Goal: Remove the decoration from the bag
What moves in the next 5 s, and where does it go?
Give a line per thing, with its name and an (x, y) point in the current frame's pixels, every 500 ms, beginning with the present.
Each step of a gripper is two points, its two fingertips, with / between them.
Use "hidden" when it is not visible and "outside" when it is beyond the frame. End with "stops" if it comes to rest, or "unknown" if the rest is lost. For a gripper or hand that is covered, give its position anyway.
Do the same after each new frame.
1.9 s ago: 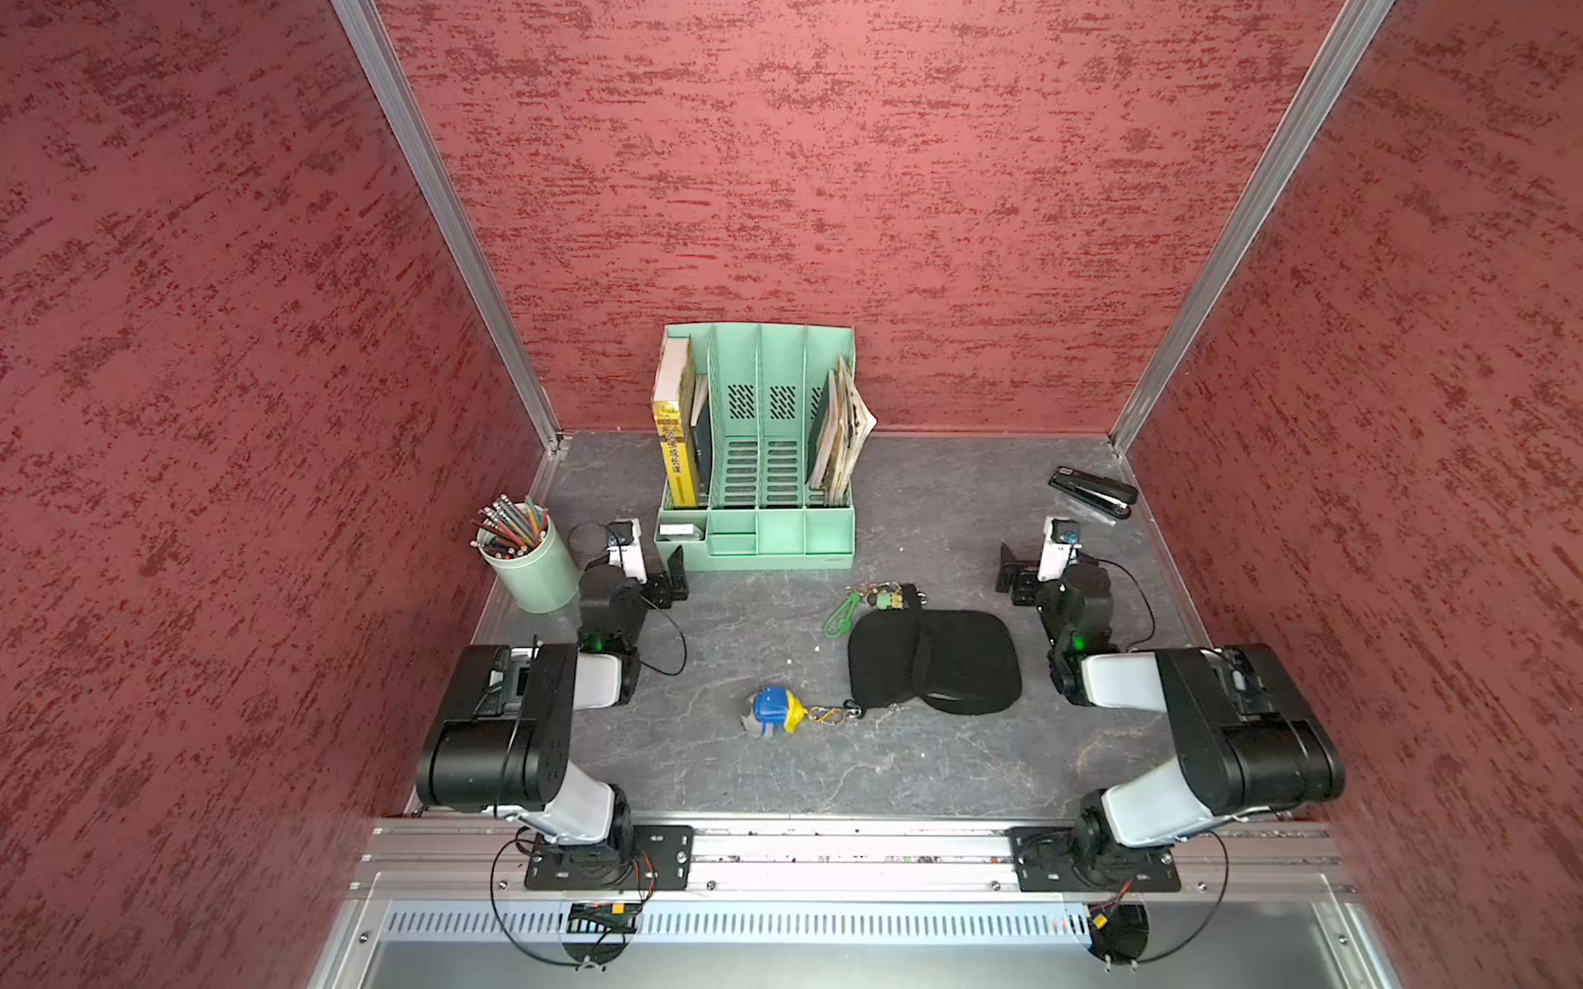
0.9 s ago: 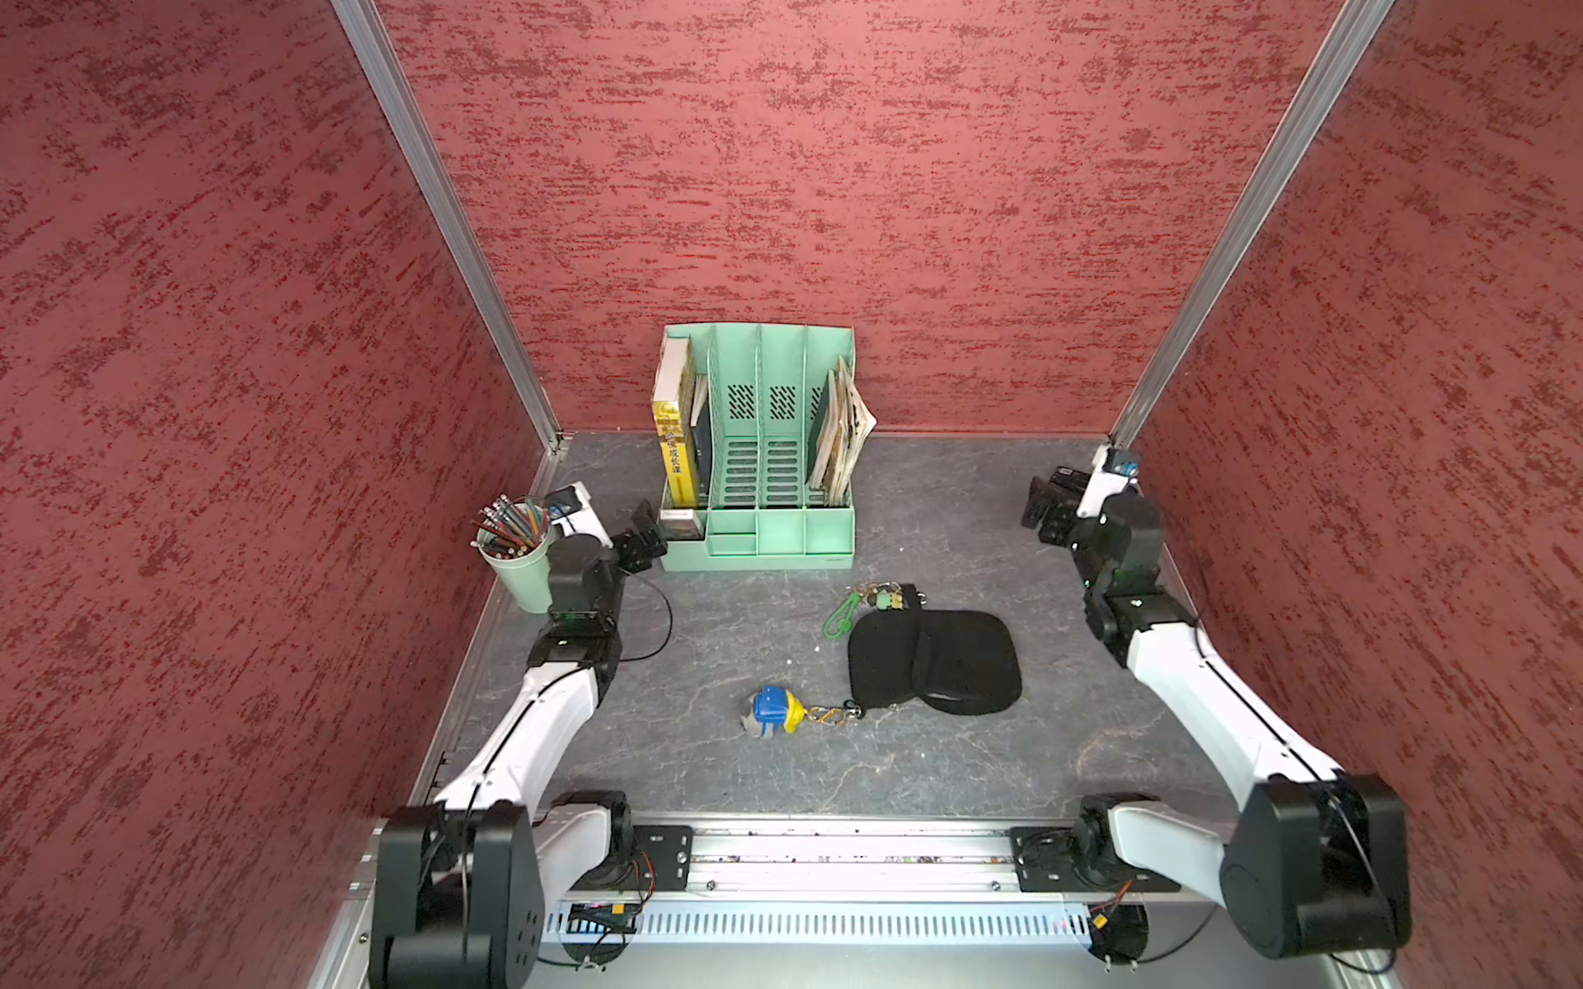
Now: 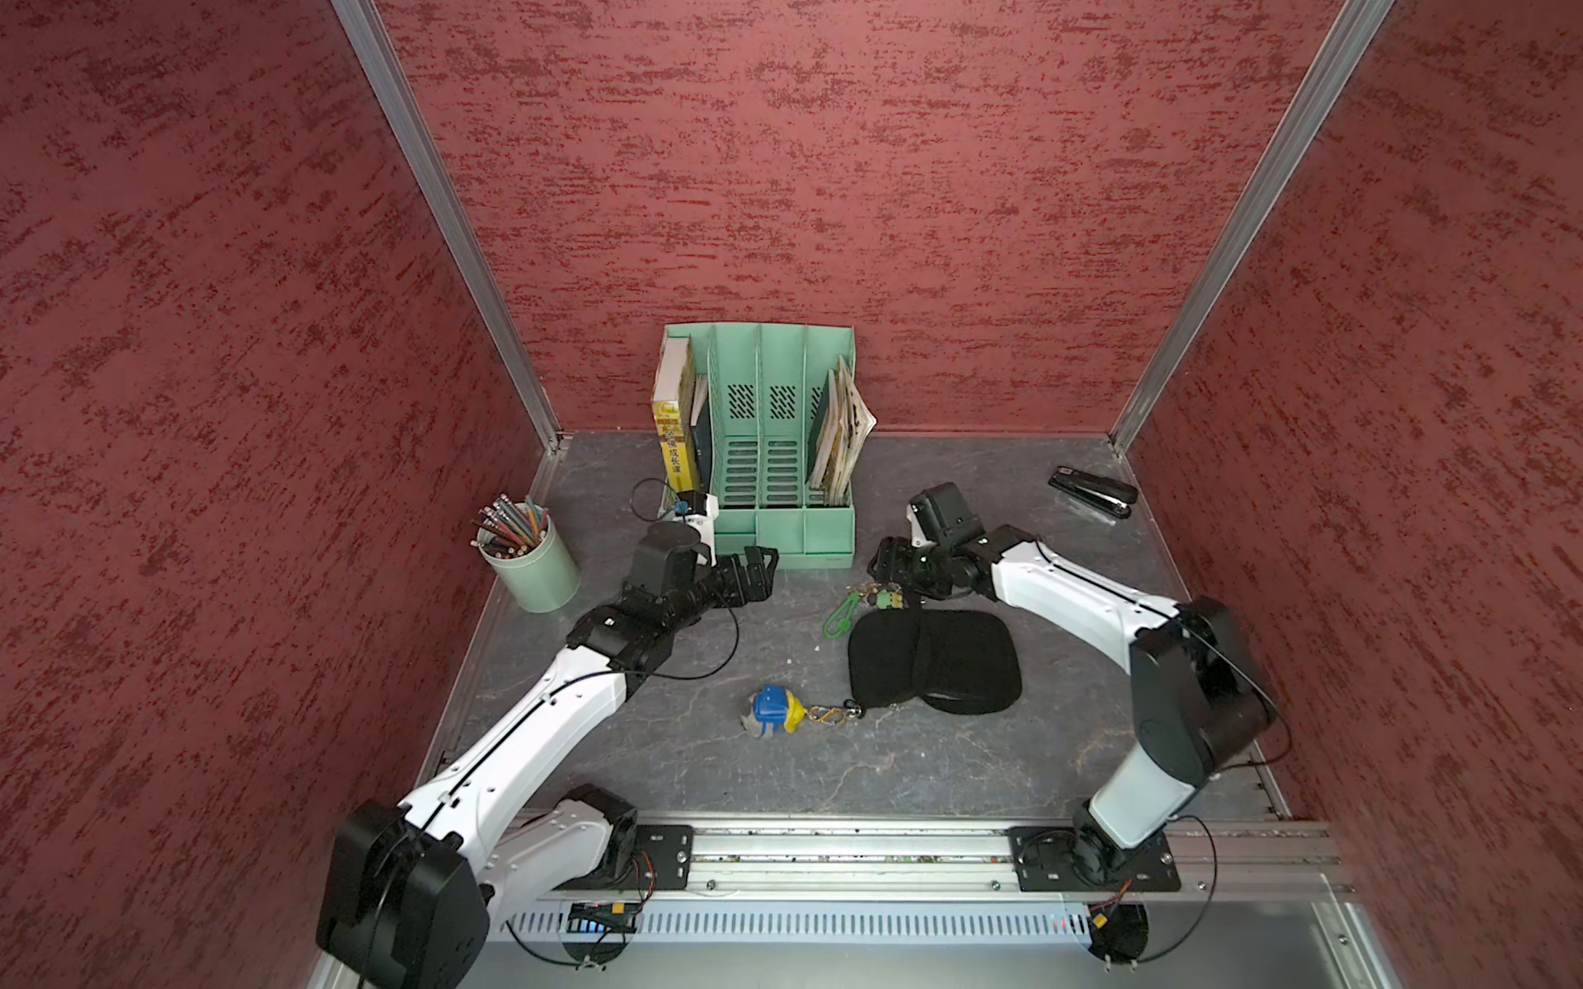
black bag: (933, 660) (933, 660) (933, 660) (933, 658) (931, 650) (904, 640) stops
green keychain: (863, 606) (863, 606) (863, 606) (865, 602) (893, 575) (896, 602) (879, 610) (884, 609) (897, 602) (890, 605) (883, 614)
robot's left gripper: (720, 559)/(776, 555) (731, 566)/(786, 565) (746, 563)/(802, 564) (762, 560)/(818, 566) (781, 556)/(837, 572) (821, 547)/(864, 585) (850, 563)/(875, 606) (865, 574)/(883, 607) (883, 560)/(909, 598) stops
robot's right gripper: (872, 567)/(906, 578) (888, 581)/(928, 594) (897, 595)/(917, 601) (900, 576)/(901, 577) (901, 542)/(902, 542) (902, 549)/(902, 549) (895, 574)/(896, 573) stops

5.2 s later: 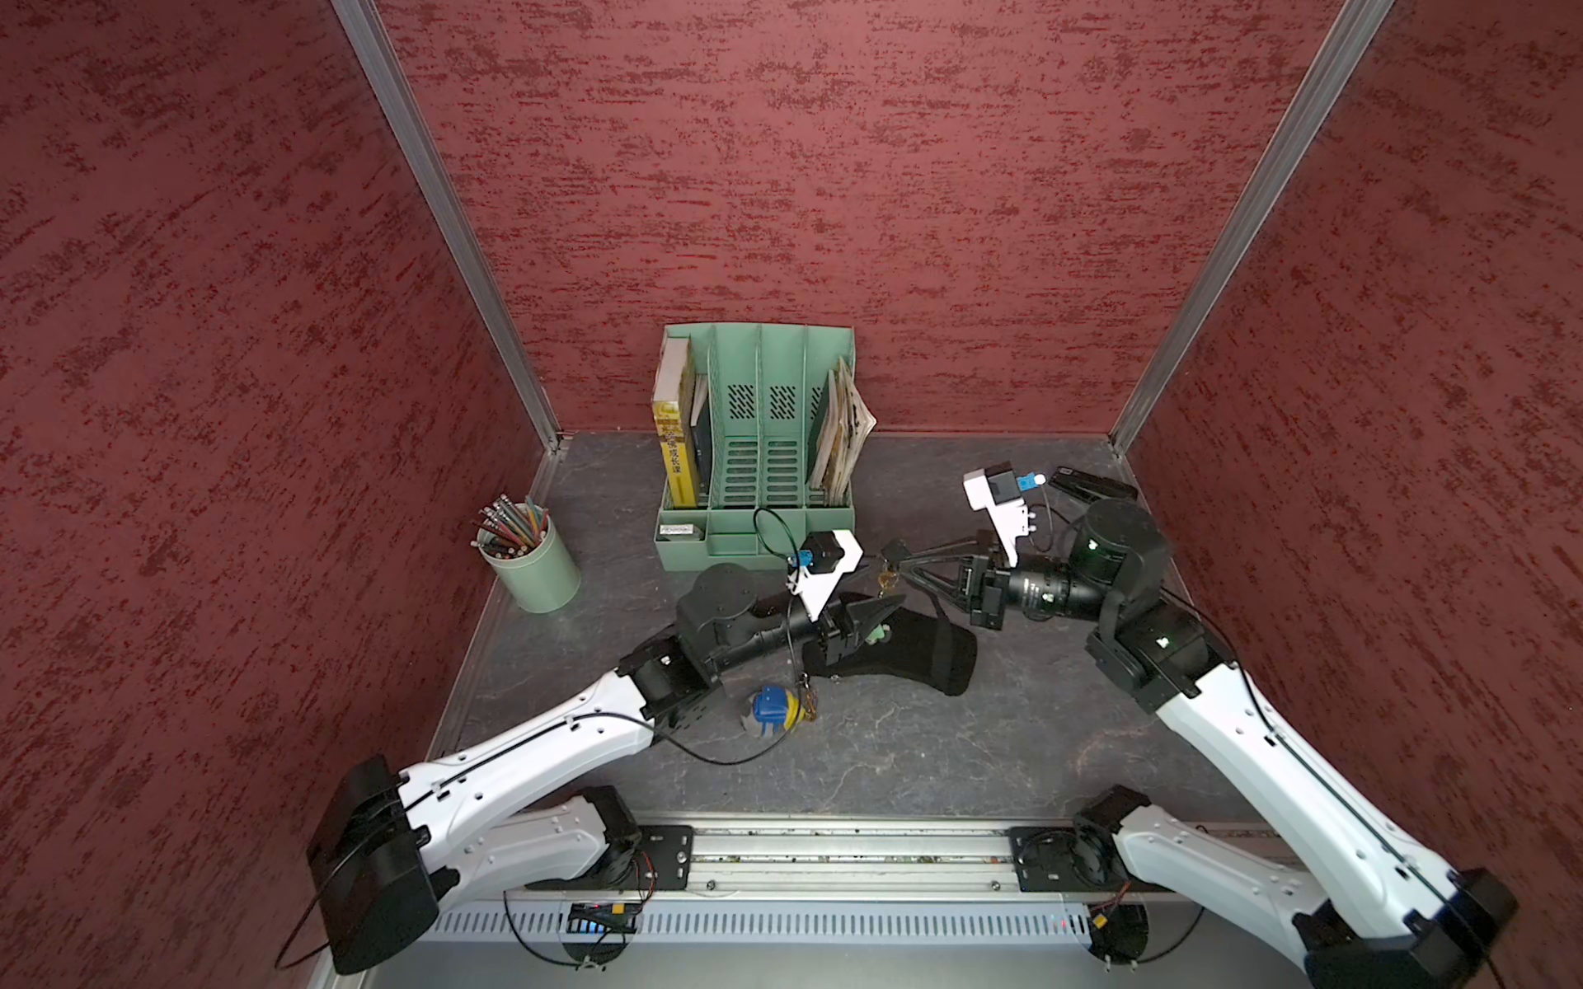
robot's left gripper: (881, 562)/(902, 597) (881, 562)/(900, 593) (882, 563)/(900, 593) (884, 561)/(901, 588) (887, 565)/(898, 583) (888, 555)/(904, 581) (893, 561)/(900, 571) (891, 572)/(894, 579) (895, 592)/(898, 599) (900, 599)/(902, 607) (856, 558)/(861, 565)

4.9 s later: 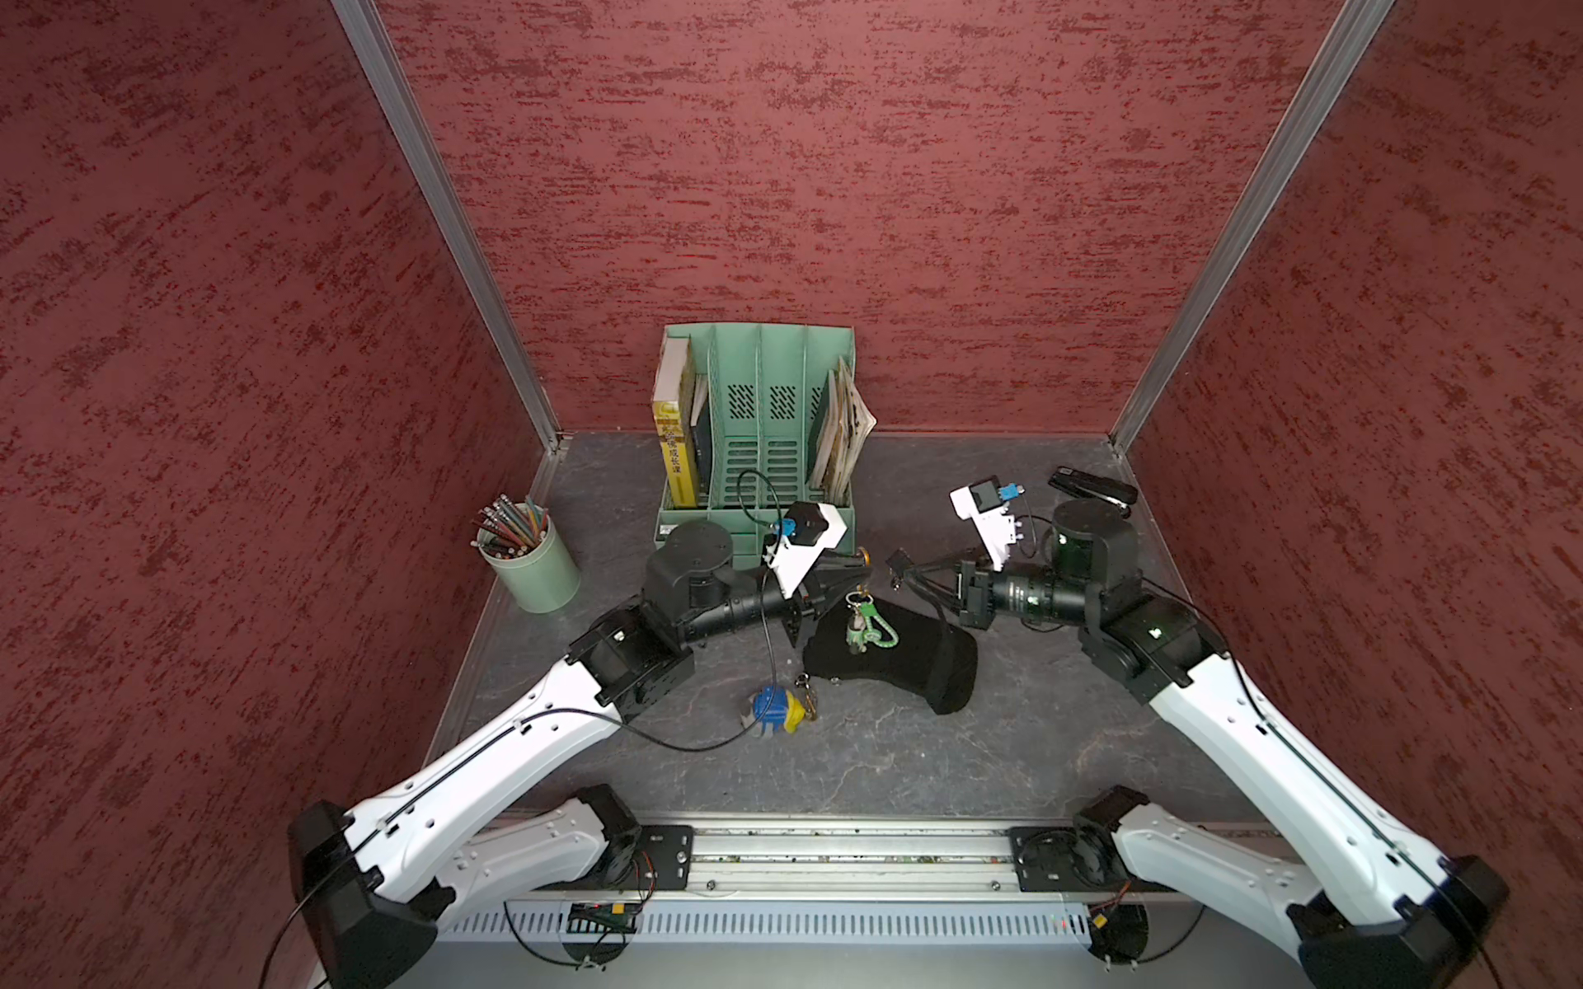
green keychain: (868, 618) (790, 601) (745, 627) (736, 640) (741, 638) (755, 634) (765, 622) (788, 618) (806, 613) (805, 607) (835, 585)
robot's left gripper: (865, 563)/(869, 571) (774, 541)/(781, 543) (730, 590)/(739, 590) (706, 619)/(732, 613) (714, 619)/(748, 611) (730, 612)/(765, 603) (743, 588)/(780, 579) (771, 574)/(807, 563) (791, 570)/(827, 559) stops
robot's right gripper: (905, 574)/(906, 574) (925, 562)/(926, 562) (938, 557)/(939, 557) (944, 557)/(945, 557) (937, 560)/(938, 560) (920, 569)/(922, 569) (874, 551)/(892, 554) (817, 575)/(826, 566) (801, 582)/(811, 574) (806, 574)/(807, 573) (837, 559)/(839, 559)

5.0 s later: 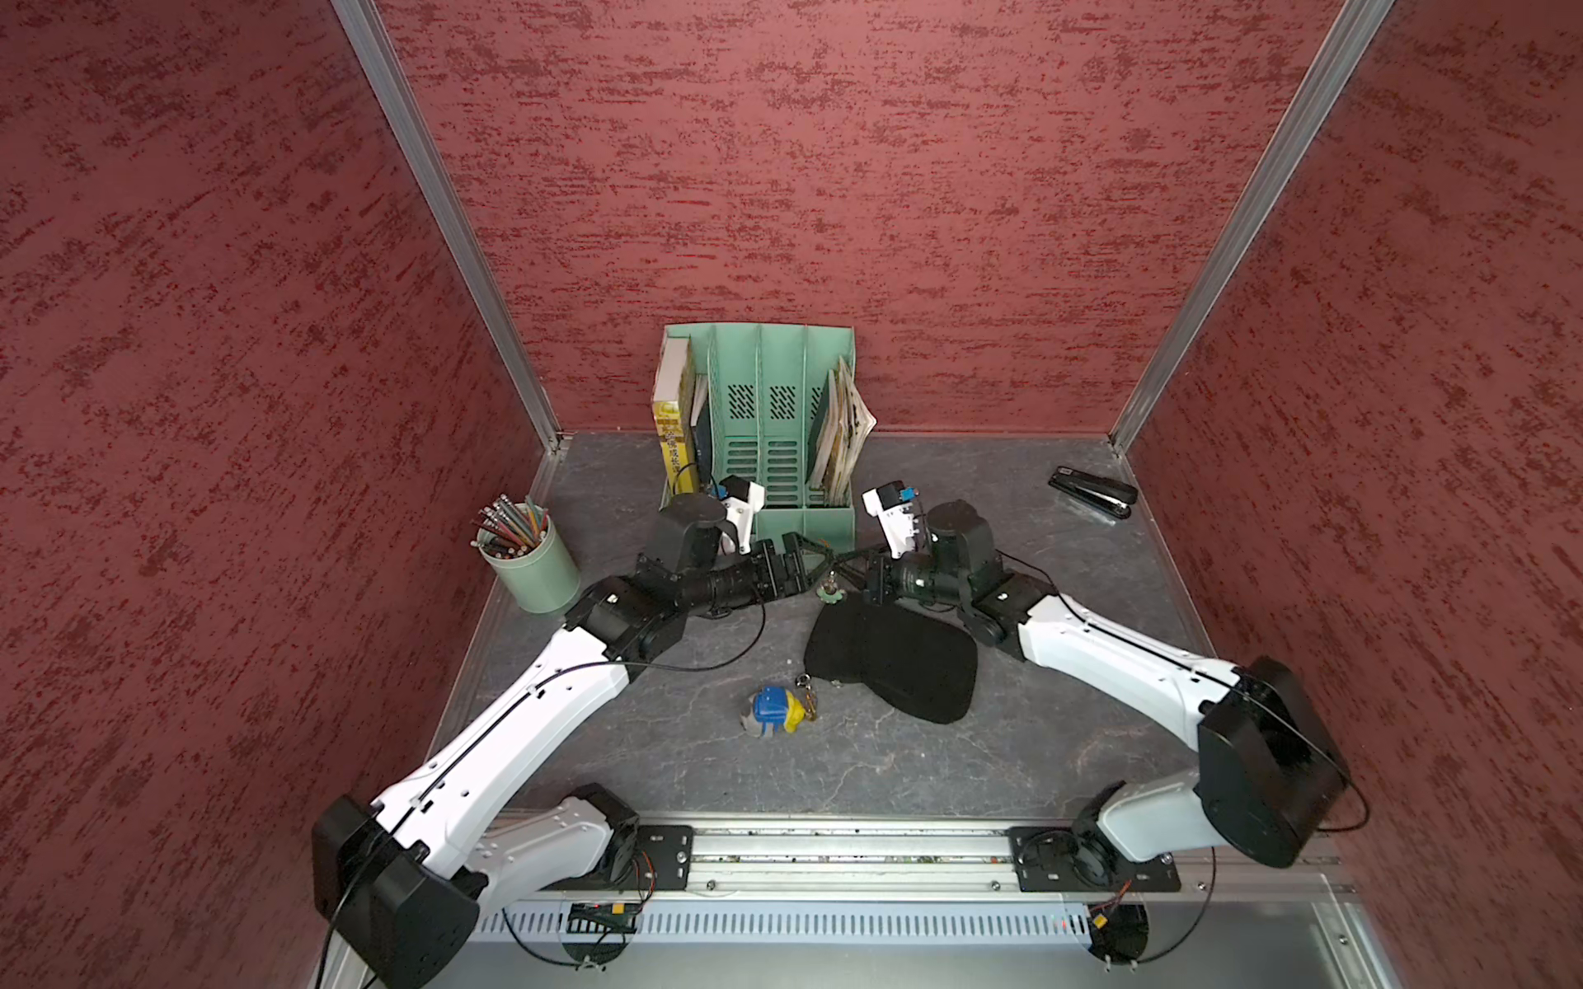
black bag: (890, 653) (890, 653) (890, 653) (890, 653) (890, 653) (894, 653) (912, 648) (927, 630) stops
green keychain: (829, 586) (933, 564) (957, 571) (975, 568) (977, 566) (977, 566) hidden hidden (977, 566) stops
blue and yellow plush keychain: (779, 707) (779, 707) (779, 707) (779, 707) (779, 707) (779, 707) (779, 706) (800, 688) (857, 648) stops
robot's left gripper: (786, 571)/(832, 557) (769, 580)/(815, 566) (759, 601)/(808, 588) (762, 632)/(814, 623) (796, 662)/(841, 679) (796, 662)/(839, 678) (831, 654)/(842, 657) (863, 623)/(866, 624) (876, 591)/(879, 590) (885, 588)/(887, 587) (890, 583)/(893, 583)
robot's right gripper: (833, 561)/(835, 561) (934, 537)/(936, 537) (975, 554)/(977, 554) (962, 558)/(988, 564) (947, 555)/(973, 563) (903, 581)/(923, 589) (902, 577)/(921, 585) (912, 578)/(926, 579) (913, 613)/(925, 590) (902, 629)/(917, 585) (883, 628)/(892, 596)

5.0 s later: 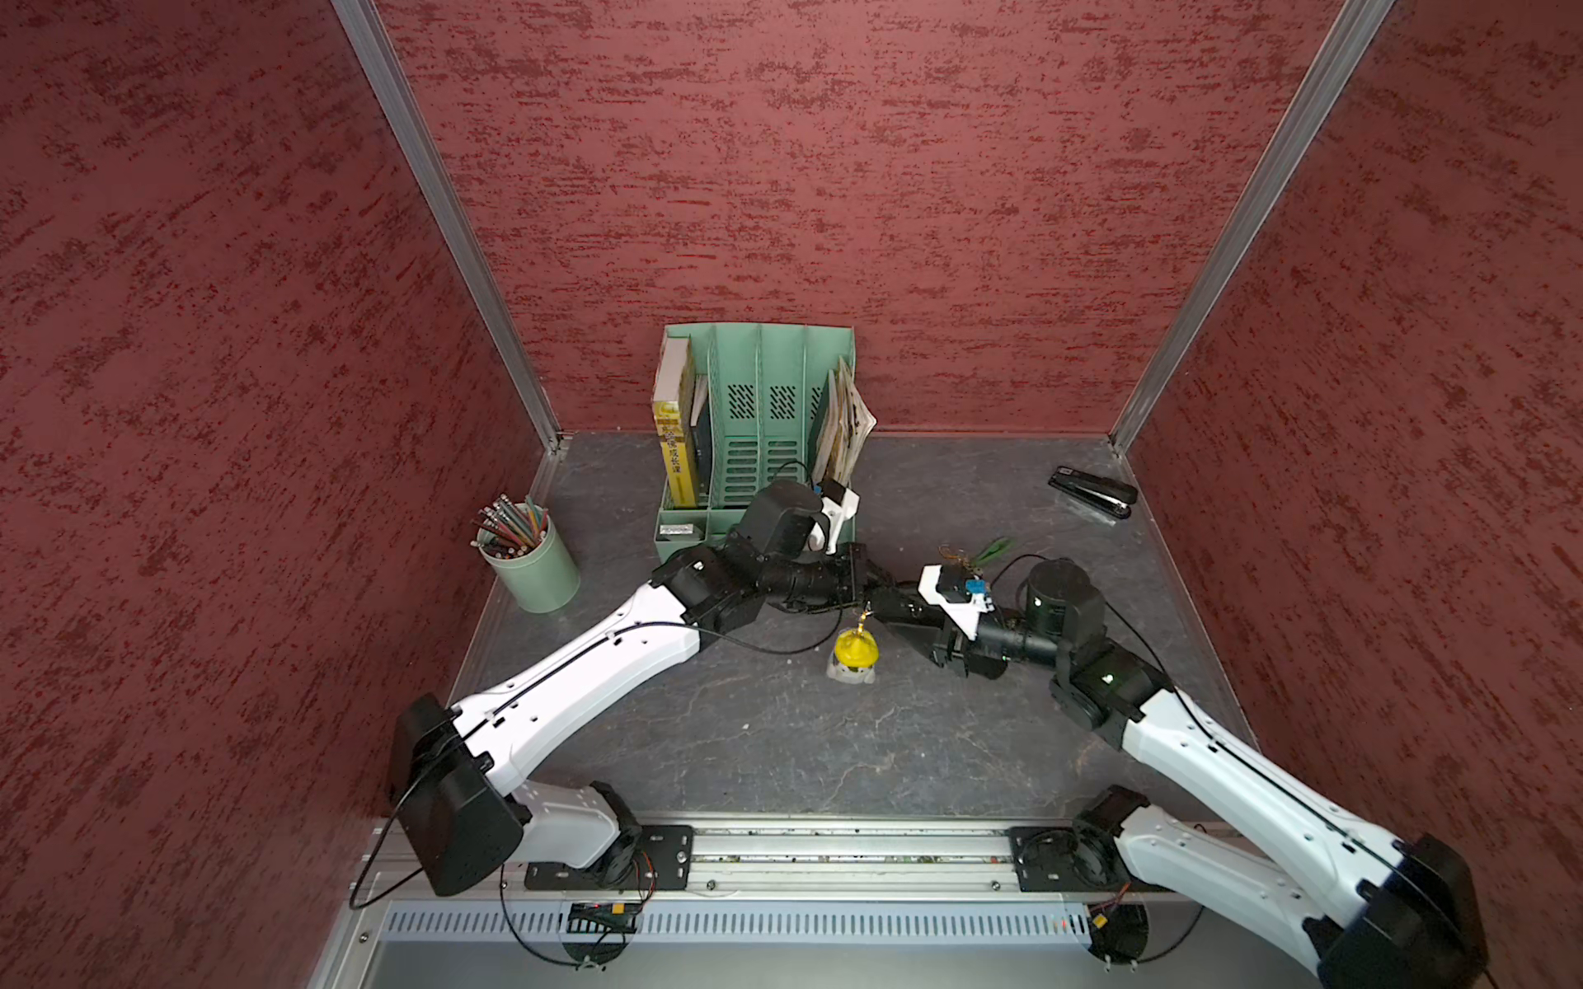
robot's left gripper: (890, 583)/(893, 583) (875, 576)/(894, 573) (843, 582)/(861, 606) (864, 609)/(884, 654) (869, 598)/(893, 642) (879, 584)/(901, 621) (884, 591)/(897, 613) (887, 597)/(896, 612) (892, 601)/(904, 628) (891, 601)/(902, 625) (889, 595)/(900, 616)
robot's right gripper: (883, 628)/(892, 596) (896, 600)/(897, 597) (905, 599)/(907, 595) (912, 586)/(914, 583) stops

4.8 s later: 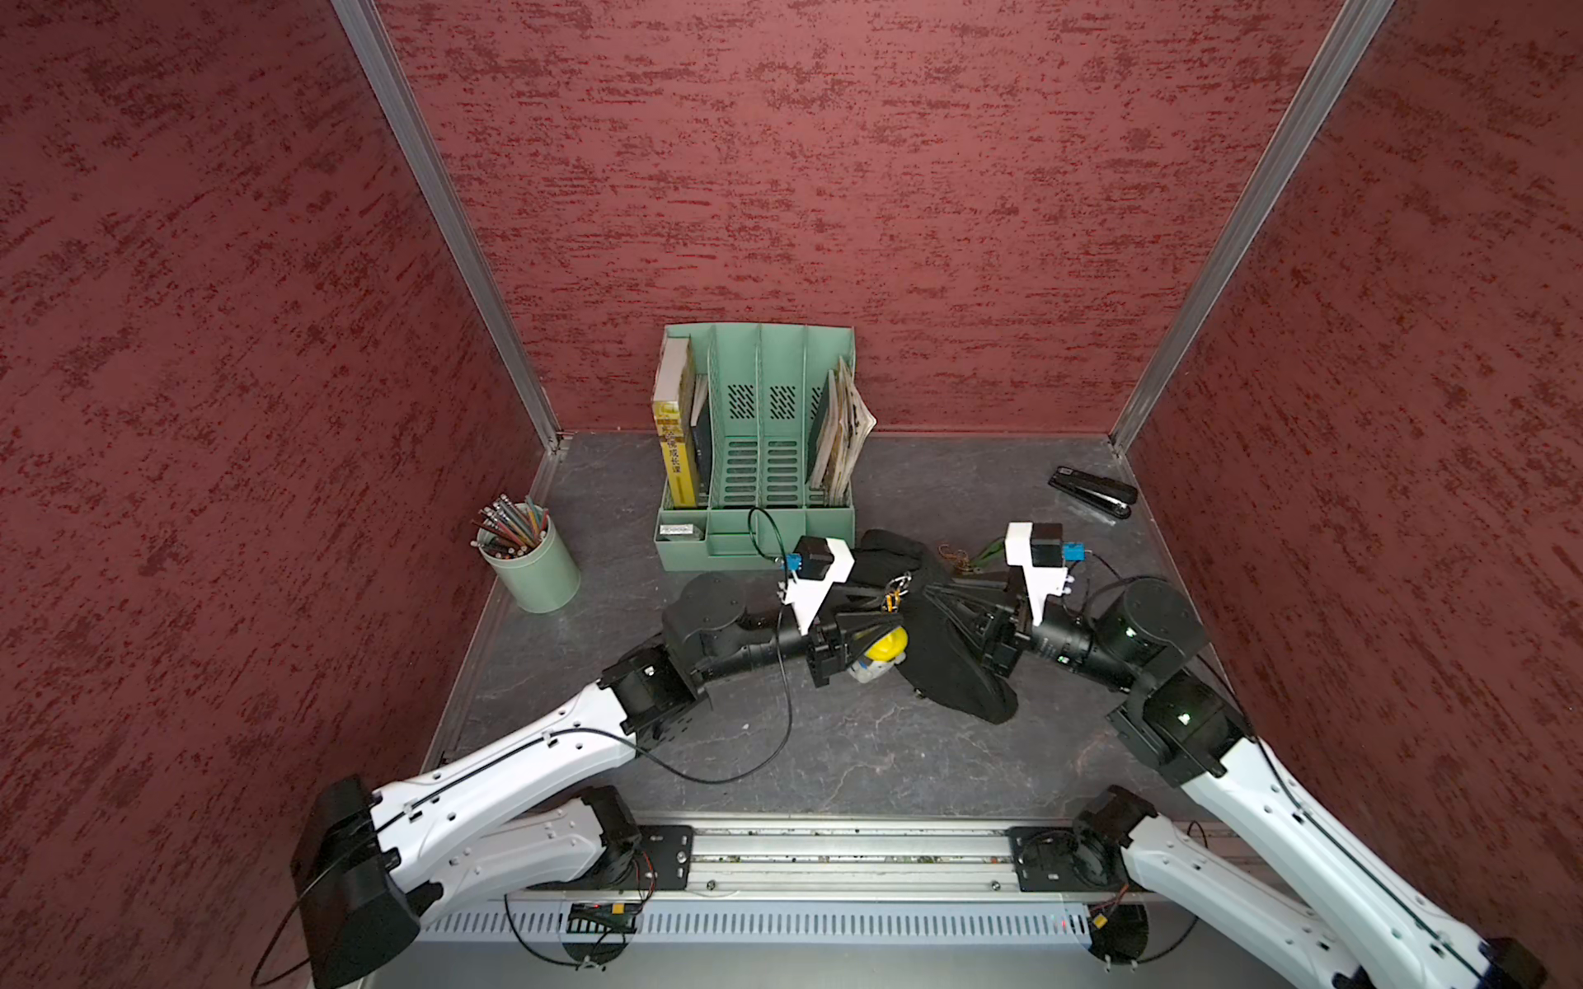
black bag: (940, 628) (940, 628) (940, 628) (941, 631) (946, 635) (947, 642) (943, 659) (944, 664) (952, 643) stops
blue and yellow plush keychain: (878, 645) (878, 644) (878, 641) (877, 634) (874, 624) (875, 621) (862, 625) (852, 618) (841, 598) (826, 605) (828, 607)
robot's left gripper: (889, 595)/(901, 619) (891, 597)/(898, 611) (892, 598)/(897, 609) (889, 589)/(893, 596) (887, 575)/(891, 580) (893, 572)/(898, 576) (891, 576)/(896, 580) (875, 563)/(880, 566) (840, 569)/(856, 578) (826, 563)/(847, 573) (824, 566)/(852, 578)
robot's right gripper: (924, 588)/(925, 585) (924, 589)/(924, 586) (924, 589)/(924, 586) (928, 590)/(929, 587) (937, 601)/(938, 598) (934, 608)/(935, 604) (928, 618)/(929, 615) (922, 630)/(922, 627) (931, 598)/(933, 595) (928, 585)/(930, 584) (931, 582)/(934, 581)

